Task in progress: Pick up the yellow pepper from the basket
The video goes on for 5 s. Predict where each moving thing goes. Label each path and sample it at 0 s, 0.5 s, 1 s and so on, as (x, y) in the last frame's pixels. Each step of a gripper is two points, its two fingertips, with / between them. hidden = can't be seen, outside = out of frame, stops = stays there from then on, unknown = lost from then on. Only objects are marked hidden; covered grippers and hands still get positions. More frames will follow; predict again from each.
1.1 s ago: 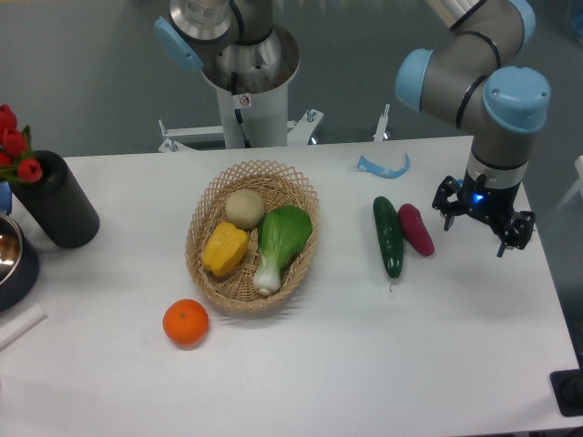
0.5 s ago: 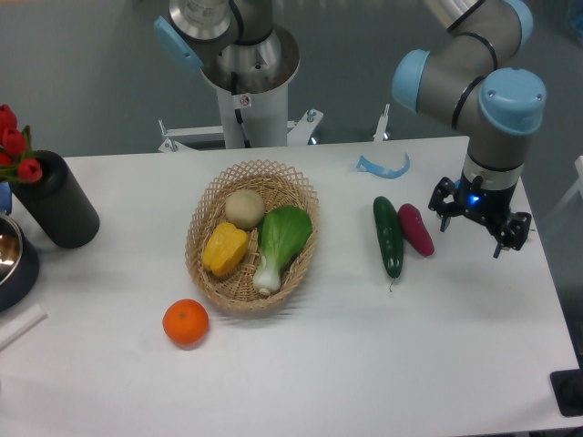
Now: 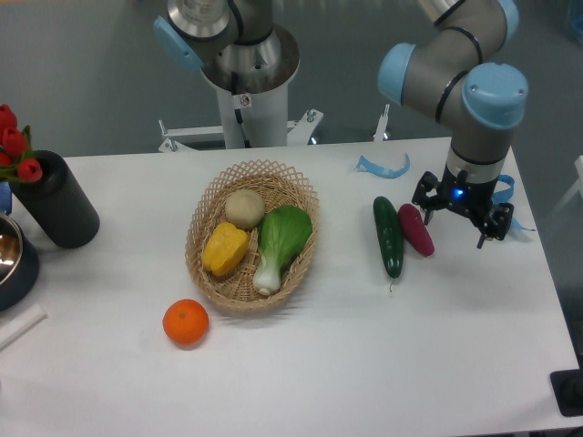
gripper: (480, 244)/(431, 223) (461, 241)/(410, 222) (403, 263)/(354, 241) (322, 269)/(281, 239) (267, 286)/(225, 258) (243, 275)/(204, 245) (240, 279)/(203, 248) (237, 277)/(200, 247) (235, 278)/(198, 250) (231, 278)/(202, 257) (227, 271)/(211, 259)

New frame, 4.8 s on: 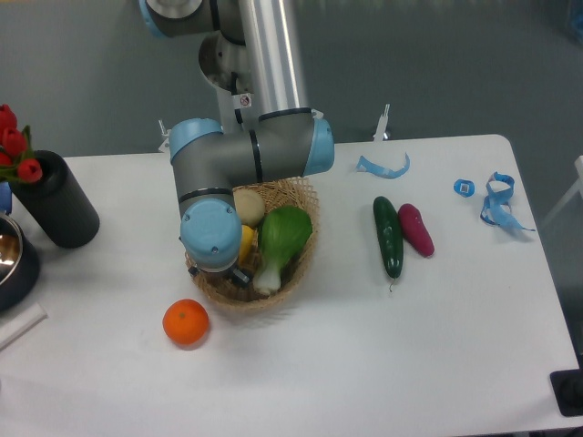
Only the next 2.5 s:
yellow pepper: (229, 249) (244, 254) (284, 262) (349, 268) (411, 271) (473, 273)
gripper: (227, 273)/(210, 260) (229, 270)/(212, 258) (289, 286)/(268, 276) (379, 280)/(356, 274) (461, 295)/(437, 291) (481, 292)/(457, 287)

